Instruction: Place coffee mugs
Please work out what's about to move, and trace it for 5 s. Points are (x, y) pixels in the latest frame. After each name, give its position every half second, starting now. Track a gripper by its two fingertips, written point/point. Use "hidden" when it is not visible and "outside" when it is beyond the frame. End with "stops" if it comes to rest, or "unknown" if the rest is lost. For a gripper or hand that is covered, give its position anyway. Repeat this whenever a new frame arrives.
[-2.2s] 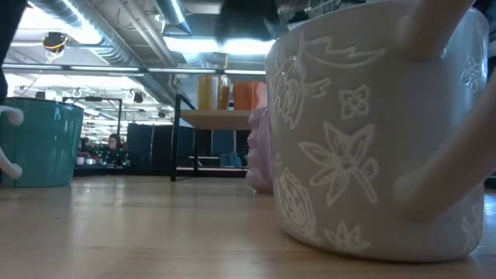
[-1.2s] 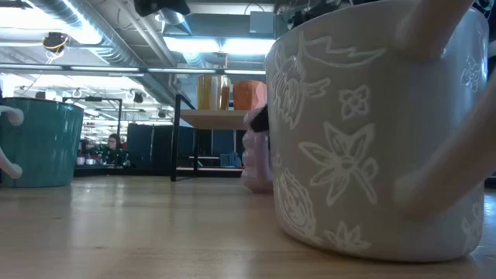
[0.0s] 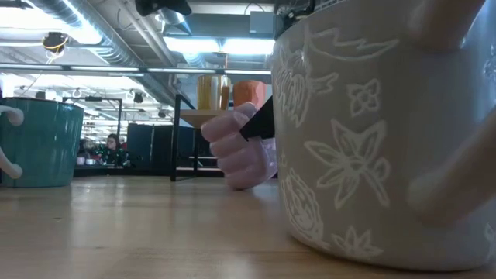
pink ribbed mug: (240, 148) (229, 144) (237, 148) (243, 151) (243, 151) (239, 151) (231, 145) (230, 115) (246, 58) (276, 25) (300, 23)
robot's left gripper: (189, 13)/outside (189, 13)/outside (190, 12)/outside (196, 6)/outside (195, 5)/outside (195, 5)/outside (195, 5)/outside (195, 5)/outside outside outside outside
robot's right gripper: (246, 123)/(247, 124) (243, 80)/(244, 81) (266, 117)/(267, 118) (269, 125)/(276, 131) (249, 132)/(254, 138) (222, 141)/(226, 144) (223, 142)/(224, 142) (219, 85)/(220, 87) (245, 15)/(245, 18) outside outside

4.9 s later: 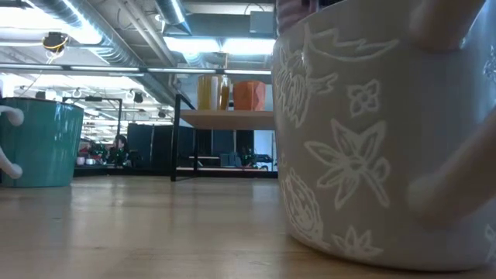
pink ribbed mug: (301, 17) (292, 62) (286, 91) (287, 95) (287, 95) (286, 95) (288, 95) (288, 95) (288, 95) (286, 95) (283, 95)
robot's right gripper: outside (286, 47)/(286, 49) (282, 67)/(282, 69) (286, 73)/(286, 75) (281, 78)/(281, 79) (281, 79)/(281, 82) (282, 77)/(284, 85) (296, 74)/(298, 81) (307, 97)/(313, 99) (299, 90)/(306, 92) (308, 73)/(314, 77)

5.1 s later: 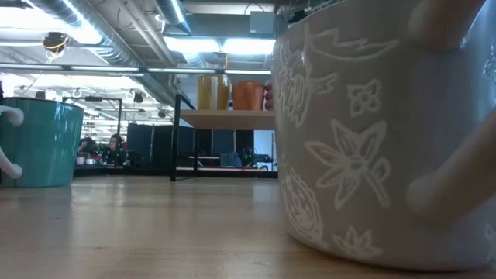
beige floral mug: (401, 129) (401, 129) (401, 129) (401, 129) (401, 129) (367, 131) (325, 135) (296, 139) (289, 140) (289, 142) (291, 120)
robot's right gripper: (311, 47)/(314, 57) outside outside outside outside outside/(418, 75) (424, 29)/(377, 99) (334, 35)/(323, 77) (306, 75)/(303, 103) (282, 83)/(284, 97) (279, 61)/(280, 65)

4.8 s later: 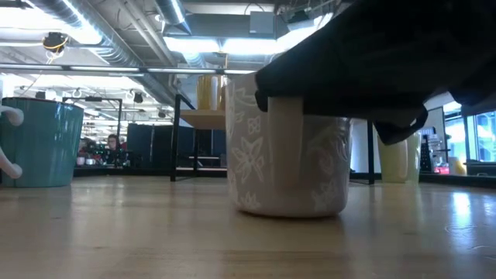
beige floral mug: (288, 144) (298, 71) (323, 31) (316, 38) (321, 59) (320, 76) (319, 92) (319, 98) stops
robot's right gripper: (279, 82)/(279, 86) outside outside outside (323, 24)/(322, 25) (321, 57)/(321, 57) (318, 75)/(318, 76) (319, 81)/(319, 81) (322, 82)/(321, 86) (326, 78)/(326, 82) (340, 72)/(340, 77)

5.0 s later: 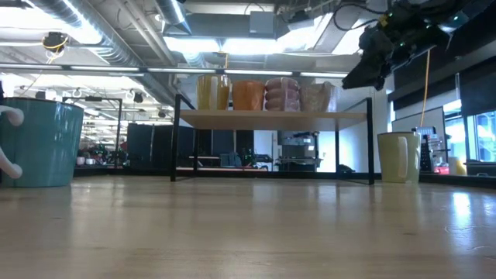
teal mug with white handle: (36, 143) (36, 143) (36, 143) (36, 143) (36, 143) (36, 143) (36, 143) (56, 140) (108, 112) (150, 122) (152, 128)
robot's left gripper: outside outside outside (82, 19)/(74, 8) (34, 86)/(28, 80) (38, 114)/(31, 113) (40, 127)/(34, 126) (57, 121)/(56, 120) (111, 89)/(110, 88) (155, 98)/(154, 97) (165, 118)/(164, 116)
robot's right gripper: (339, 74)/(340, 78) (343, 18)/(340, 28) outside outside outside/(276, 11) outside/(275, 16) outside/(275, 15) outside/(277, 19) (274, 4)/(276, 42) (280, 17)/(282, 52) (280, 21)/(282, 54)

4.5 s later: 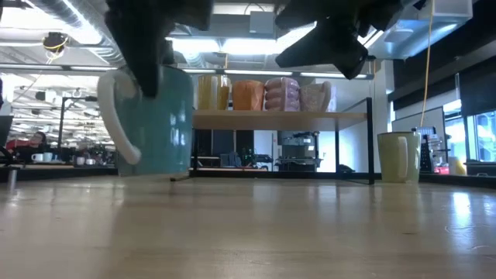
teal mug with white handle: (150, 122) (152, 128) (154, 134) (156, 139) (156, 139) (156, 139) (156, 139) (156, 139) (161, 137) (157, 133) (168, 77)
robot's left gripper: (155, 98)/(154, 97) (165, 118)/(164, 116) (161, 105)/(160, 96) (143, 1)/outside outside outside outside outside outside outside outside
robot's right gripper: (280, 17)/(282, 52) (280, 21)/(282, 54) (282, 24)/(284, 56) (218, 20)/(227, 55) (129, 67)/(156, 88) (95, 99)/(131, 115) (87, 113)/(123, 126) (96, 117)/(122, 125) (106, 117)/(108, 118) (101, 95)/(102, 95) (119, 30)/(120, 31)

